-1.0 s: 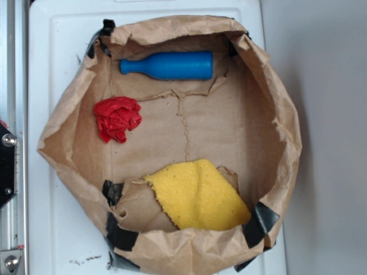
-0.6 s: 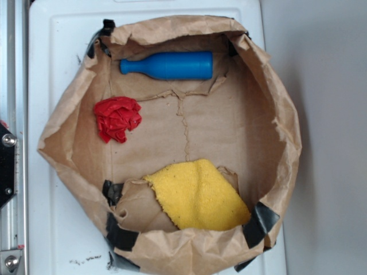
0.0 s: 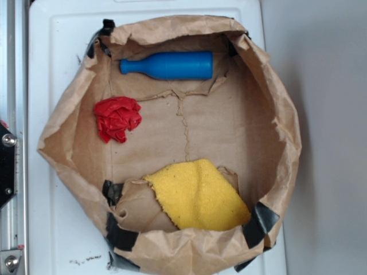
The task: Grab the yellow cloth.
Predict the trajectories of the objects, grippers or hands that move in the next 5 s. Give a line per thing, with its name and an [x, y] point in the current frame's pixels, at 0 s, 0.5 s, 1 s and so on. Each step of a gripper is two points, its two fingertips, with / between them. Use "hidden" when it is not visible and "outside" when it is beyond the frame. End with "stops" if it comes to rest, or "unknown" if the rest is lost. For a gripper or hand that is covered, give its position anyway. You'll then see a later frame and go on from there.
robot gripper: outside outside outside outside outside outside outside outside outside [166, 132]/[208, 132] [163, 134]/[203, 139]

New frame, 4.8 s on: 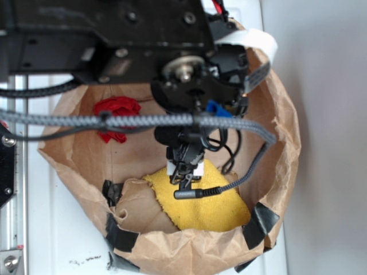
yellow cloth: [198, 196] [198, 196] [198, 196] [200, 205] [200, 207] [200, 208] [200, 209] [208, 209] [216, 208] hidden hidden
robot gripper: [166, 131]/[208, 131] [157, 139]/[195, 151] [147, 163]/[185, 182] [151, 191]/[192, 204] [148, 210]/[191, 214] [155, 213]/[199, 211] [165, 212]/[196, 210] [188, 208]/[204, 209] [210, 204]/[219, 207] [192, 198]/[203, 200] [158, 186]/[170, 187]

